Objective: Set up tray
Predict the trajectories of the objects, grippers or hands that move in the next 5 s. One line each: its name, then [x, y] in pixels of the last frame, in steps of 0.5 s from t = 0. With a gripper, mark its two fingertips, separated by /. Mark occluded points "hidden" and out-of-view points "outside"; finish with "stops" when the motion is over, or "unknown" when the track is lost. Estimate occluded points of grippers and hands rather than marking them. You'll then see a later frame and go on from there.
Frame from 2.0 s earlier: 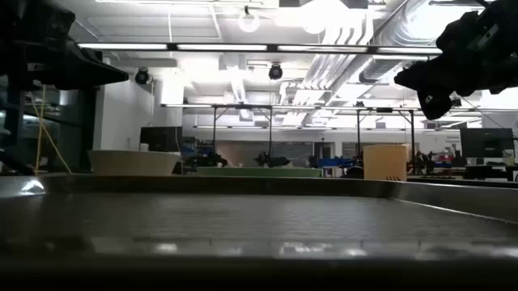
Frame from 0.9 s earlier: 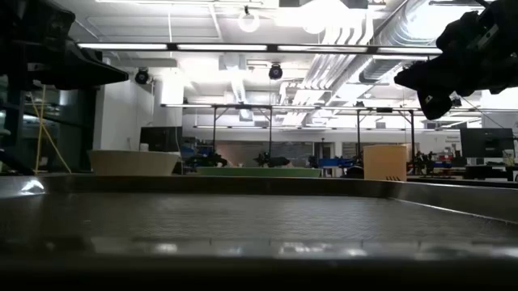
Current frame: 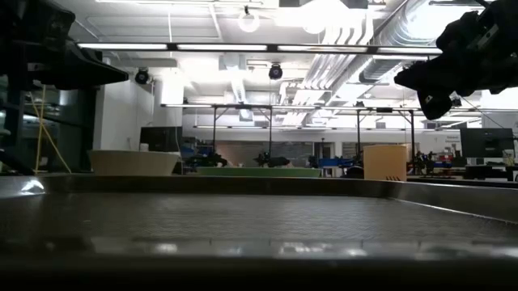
robot's right gripper: [397, 77]/[396, 77] [396, 77]/[396, 77] [396, 77]/[396, 77] [393, 76]/[393, 76] [389, 50]/[389, 50] [391, 41]/[391, 41] [396, 36]/[396, 36] [384, 76]/[384, 76] [390, 95]/[390, 95] [387, 102]/[387, 102] [382, 122]/[380, 123]

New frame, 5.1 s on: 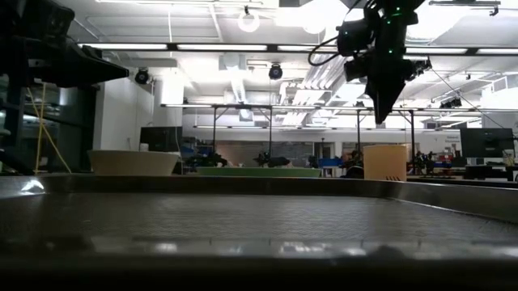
robot's right gripper: [381, 123]/[379, 124] [386, 128]/[383, 130] [392, 148]/[389, 147] [387, 148]/[385, 147] [387, 148]/[385, 148] [387, 148]/[385, 148] [392, 148]/[389, 149] [401, 161]/[397, 161] [397, 163]/[394, 162] stops

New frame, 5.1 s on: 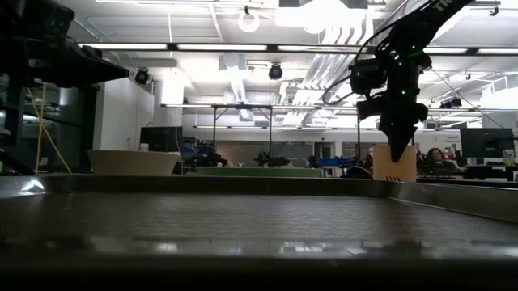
pale orange mug: [394, 167] [386, 144] [372, 109] [367, 90] [359, 77] [327, 59] [281, 44] [269, 44] [257, 45] [236, 34] [227, 27]
robot's left gripper: [125, 58]/[121, 58] [125, 58]/[121, 58] [125, 58]/[121, 58] [125, 57]/[121, 57] [127, 45]/[123, 45] [127, 37]/[124, 36] [122, 24]/[117, 21] [108, 8]/[101, 3] outside outside outside
robot's right gripper: [394, 163]/[394, 163] [384, 135]/[384, 135] [367, 95]/[367, 95] [369, 82]/[369, 82] [364, 66]/[364, 66] [332, 42]/[332, 42] [286, 24]/[286, 24] [274, 15]/[274, 15] [263, 26]/[263, 26] [239, 3]/[239, 3] outside

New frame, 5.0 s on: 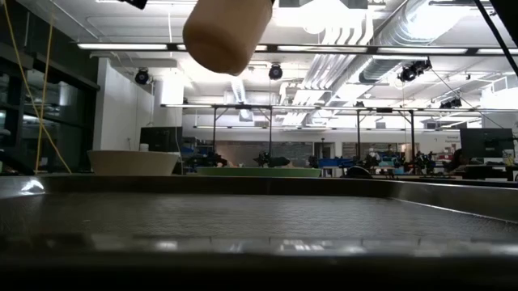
pale orange mug: [227, 27] [204, 25] [184, 17] [165, 20] [157, 29] [161, 34] [183, 40] [213, 49] [216, 51] [220, 54] [222, 54]
robot's left gripper: outside [108, 7]/[102, 3] [91, 18]/[85, 15] [86, 17]/[81, 14] [83, 31]/[78, 29] outside outside outside outside outside outside
robot's right gripper: outside outside outside outside outside outside [191, 4]/[191, 4] [228, 29]/[228, 29] [245, 50]/[245, 50] [238, 47]/[238, 47] [236, 40]/[236, 40]

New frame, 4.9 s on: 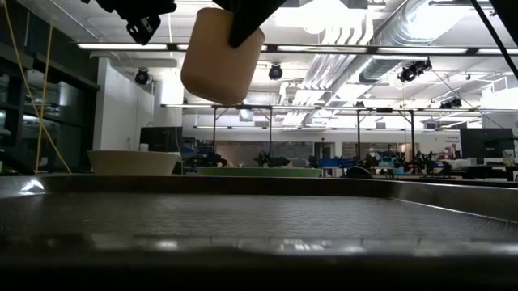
pale orange mug: [223, 56] [221, 46] [219, 36] [219, 36] [215, 33] [218, 34] [220, 35] [217, 33] [214, 30] [211, 27] [210, 27]
robot's left gripper: outside [169, 12]/[165, 5] [170, 20]/[165, 15] [180, 42]/[174, 39] [184, 33]/[179, 30] [182, 31]/[176, 26] [182, 31]/[176, 26] [190, 39]/[174, 26] [193, 32]/[173, 12] [200, 33]/[181, 12] [198, 17]/[191, 9]
robot's right gripper: [236, 43]/[236, 43] [250, 41]/[250, 41] [256, 31]/[256, 31] [257, 30]/[257, 30] [257, 25]/[257, 25] [260, 26]/[260, 26] [262, 27]/[262, 27] [264, 23]/[264, 23] [258, 22]/[258, 22] stops

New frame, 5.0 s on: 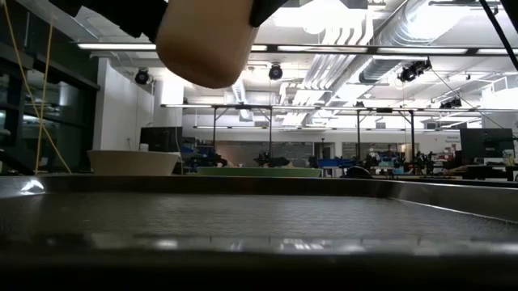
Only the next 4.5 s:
pale orange mug: [210, 27] [209, 27] [208, 25] [208, 27] [203, 33] [188, 46] [173, 59] [156, 55] [135, 30] [122, 19]
robot's left gripper: [198, 17]/[191, 9] [198, 17]/[191, 9] [198, 17]/[193, 12] [198, 18]/[193, 13] [196, 23]/[191, 18] [186, 41]/[181, 36] [177, 53]/[172, 49] [160, 40]/[154, 36] [137, 19]/[131, 14] [124, 8]/[117, 3]
robot's right gripper: [255, 23]/[255, 23] [256, 23]/[255, 23] [253, 23]/[253, 23] [252, 27]/[252, 27] [255, 34]/[242, 33] [261, 31]/[247, 30] [282, 16]/[271, 18] [290, 18]/[280, 21] [295, 24]/[287, 26] [316, 26]/[311, 30]

